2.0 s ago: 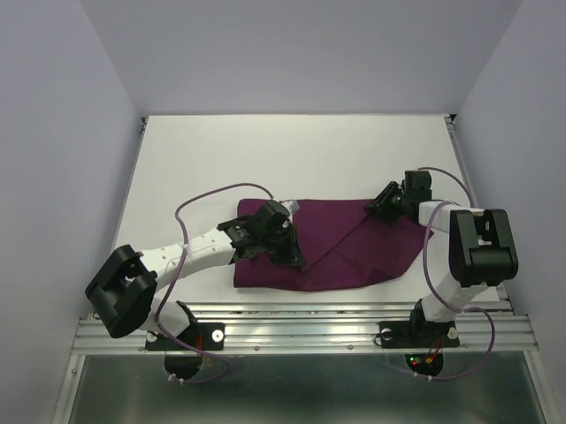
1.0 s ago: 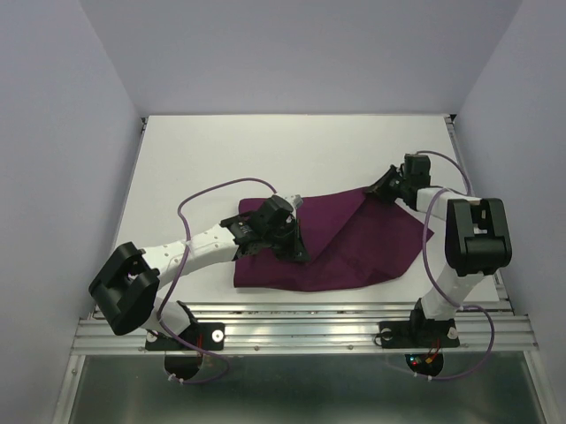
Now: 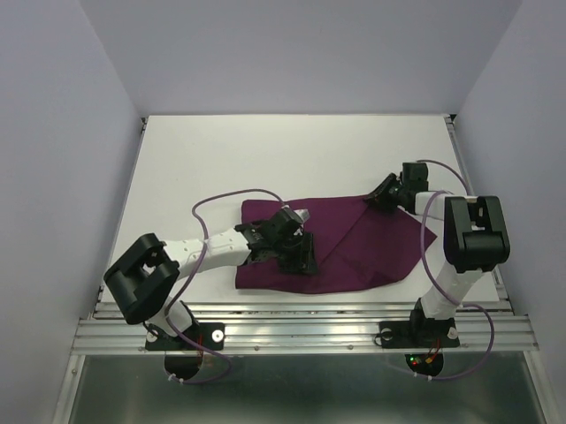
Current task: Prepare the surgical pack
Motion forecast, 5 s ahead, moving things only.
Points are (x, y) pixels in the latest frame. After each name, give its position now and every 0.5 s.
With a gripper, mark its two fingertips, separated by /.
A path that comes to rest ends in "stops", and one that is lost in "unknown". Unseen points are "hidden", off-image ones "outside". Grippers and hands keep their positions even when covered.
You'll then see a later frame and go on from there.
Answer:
left gripper: (305, 274)/(317, 271) (296, 231)/(310, 227) (256, 220)/(264, 217) (248, 227)/(255, 224) (242, 211)/(249, 208) (247, 216)/(253, 212) (244, 216)/(250, 212) (241, 216)/(248, 212) (239, 215)/(245, 211) (236, 214)/(242, 210) (234, 212)/(240, 208)
right gripper: (363, 199)/(369, 206) (370, 195)/(387, 210) (338, 226)/(345, 232) (308, 253)/(315, 258) (323, 225)/(331, 230) (326, 206)/(333, 212) (322, 205)/(329, 210) (318, 204)/(325, 209) (328, 201)/(335, 205) (357, 195)/(365, 200) (368, 217)/(376, 222)

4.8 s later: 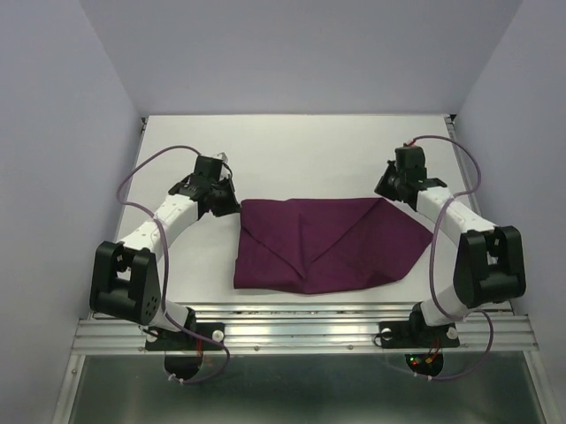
left gripper: (234, 213)/(241, 209) (234, 211)/(240, 207) (233, 212)/(240, 209) (231, 213)/(236, 209) (227, 222)/(233, 216) (226, 232)/(232, 223) (227, 233)/(232, 223) (227, 233)/(233, 223) (228, 233)/(233, 223) (226, 229)/(231, 220) (225, 240)/(230, 231)
right gripper: (375, 191)/(383, 196) (358, 256)/(367, 261) (358, 269)/(367, 276) (364, 274)/(373, 282) (350, 264)/(359, 270) (323, 249)/(332, 254) (318, 238)/(328, 243) (314, 228)/(323, 232) (310, 219)/(318, 223) (312, 254)/(320, 259) (311, 269)/(320, 274)

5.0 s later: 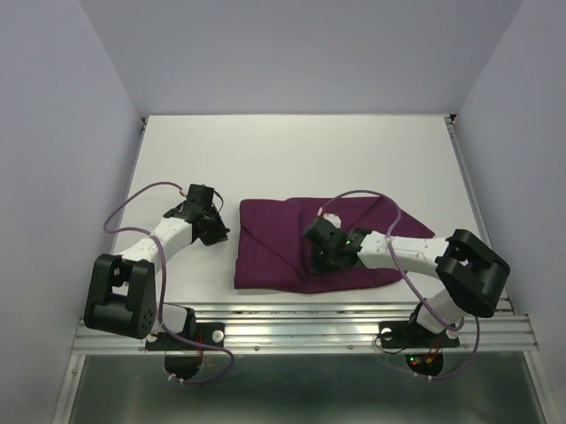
purple surgical drape: (327, 244) (326, 241) (324, 238) (323, 228) (322, 221) (322, 221) (323, 221) (317, 222) (311, 224) (313, 225) (314, 228)
left gripper: (225, 240)/(230, 231) (230, 236)/(235, 228) (236, 231)/(240, 224) (240, 219)/(245, 212) (242, 210)/(248, 203) (243, 210)/(248, 203) (246, 210)/(251, 203) (260, 215)/(265, 208) (275, 220)/(280, 213) stops
right gripper: (311, 269)/(320, 274) (304, 251)/(313, 255) (297, 232)/(306, 237) (311, 204)/(322, 208) (350, 195)/(363, 203) (403, 213)/(416, 227) (399, 203)/(407, 211) (337, 198)/(343, 205) (275, 194)/(281, 200) stops

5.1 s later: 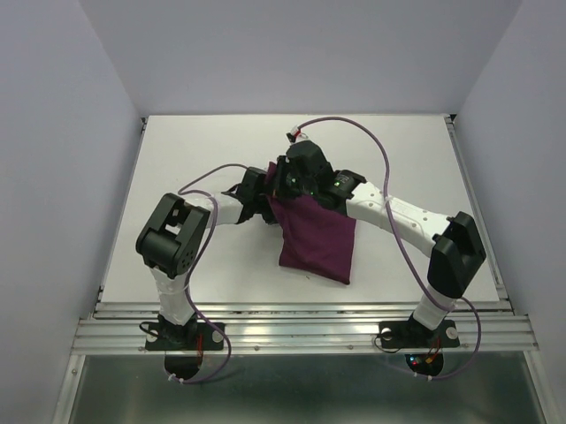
purple surgical drape: (315, 229) (317, 233) (313, 233) (310, 231) (297, 233) (302, 231) (300, 230) (297, 230) (292, 230) stops
left gripper: (278, 223)/(283, 216) (278, 225)/(283, 218) (273, 230)/(279, 223) (263, 217)/(267, 210) (223, 206)/(227, 201) (240, 232)/(253, 216) (248, 241)/(260, 229) (246, 235)/(252, 229) (247, 244)/(251, 239) stops
right gripper: (271, 192)/(277, 198) (272, 195)/(279, 201) (269, 198)/(275, 204) (264, 195)/(271, 201) (234, 197)/(254, 200) (324, 185)/(340, 193) (336, 206)/(349, 213) (335, 213)/(345, 219) (322, 220)/(330, 225) (307, 238)/(315, 243) (301, 253)/(309, 258)

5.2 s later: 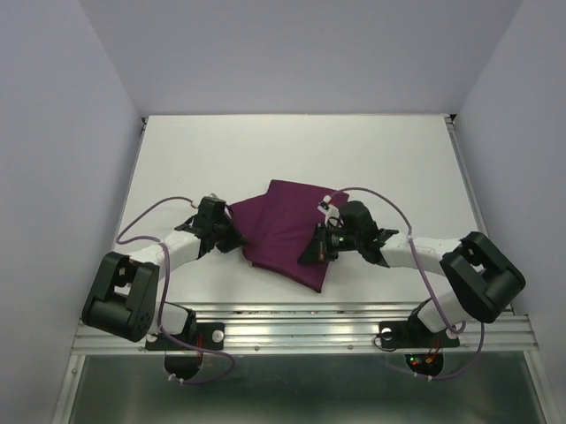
purple surgical drape: (291, 231) (291, 232) (291, 234) (291, 234) (293, 235) (296, 235) (298, 236) (299, 236) (301, 236) (304, 234) (305, 233)
left gripper: (243, 246)/(248, 241) (241, 244)/(246, 240) (240, 243)/(244, 239) (242, 242)/(247, 238) (251, 241)/(256, 236) (259, 240)/(265, 234) (266, 231)/(272, 226) (272, 221)/(279, 216) (277, 211)/(284, 207) (277, 204)/(283, 200) (277, 201)/(283, 196)
right gripper: (298, 260)/(306, 264) (301, 219)/(309, 223) (292, 196)/(300, 200) (293, 197)/(301, 202) (318, 218)/(327, 222) (343, 239)/(352, 243) (349, 236)/(358, 240) (349, 226)/(359, 231) (350, 220)/(359, 224) (351, 224)/(361, 228) (353, 227)/(362, 231)

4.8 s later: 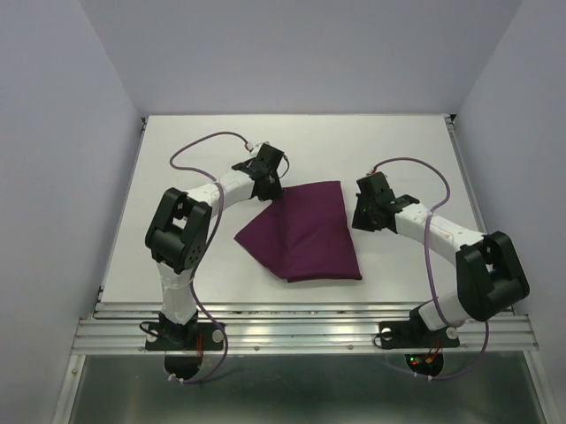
left gripper: (276, 200)/(282, 195) (277, 203)/(284, 198) (276, 222)/(283, 217) (282, 253)/(289, 247) (270, 246)/(278, 240) (247, 242)/(253, 236) (245, 244)/(251, 238) (246, 248)/(251, 241) (257, 249)/(262, 243) (268, 246)/(274, 240) (275, 242)/(280, 236)
right gripper: (352, 226)/(362, 231) (353, 229)/(363, 233) (358, 249)/(368, 252) (354, 255)/(363, 259) (351, 228)/(361, 231) (296, 235)/(307, 237) (285, 239)/(295, 243) (284, 240)/(293, 245) (285, 237)/(294, 242) stops

